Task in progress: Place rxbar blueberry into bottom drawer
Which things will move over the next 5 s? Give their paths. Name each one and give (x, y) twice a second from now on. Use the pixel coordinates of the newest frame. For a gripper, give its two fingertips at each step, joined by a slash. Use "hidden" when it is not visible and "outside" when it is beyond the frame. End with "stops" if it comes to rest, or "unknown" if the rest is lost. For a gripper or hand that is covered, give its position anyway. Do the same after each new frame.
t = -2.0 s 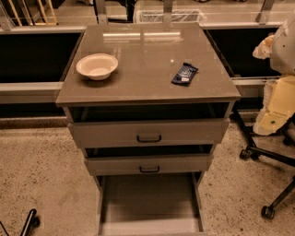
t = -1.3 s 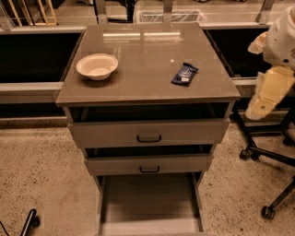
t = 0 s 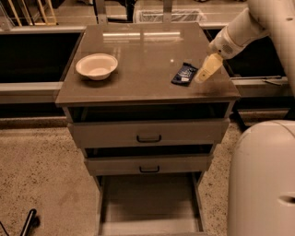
robot gripper with yellow fingers: (197, 81)/(209, 47) (187, 80)/(200, 49) (183, 82)/(195, 51) (173, 86)/(185, 56) (176, 86)/(186, 59) (178, 85)/(189, 60) (178, 88)/(192, 59) (178, 87)/(190, 60) (177, 85)/(187, 63) (177, 83)/(184, 65) (177, 83)/(182, 65)

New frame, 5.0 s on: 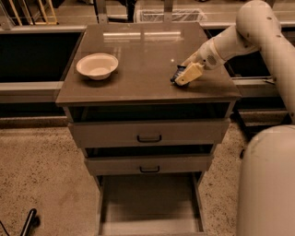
dark blue rxbar blueberry: (182, 76) (190, 82) (197, 100) (195, 106) (192, 118) (190, 134) (192, 142) (188, 167) (186, 176) (184, 180) (178, 190)
robot gripper with yellow fingers: (177, 83)/(182, 65) (187, 91)/(189, 71) (195, 110)/(195, 88) (193, 114)/(194, 94) (189, 127)/(191, 106) (186, 143)/(188, 122) (188, 153)/(189, 130) (186, 177)/(184, 155) (185, 186)/(182, 163) (182, 189)/(179, 167) (177, 199)/(174, 178)

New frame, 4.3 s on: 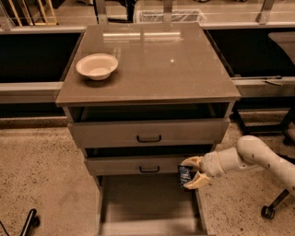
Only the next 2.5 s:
dark blue rxbar blueberry: (185, 177) (180, 186) (175, 196) (171, 204) (172, 207) (169, 210)
robot gripper with yellow fingers: (184, 186)/(181, 164) (179, 196)/(176, 174) (173, 206)/(170, 184) (169, 213)/(167, 193) (171, 216)/(168, 196) (173, 219)/(170, 191)

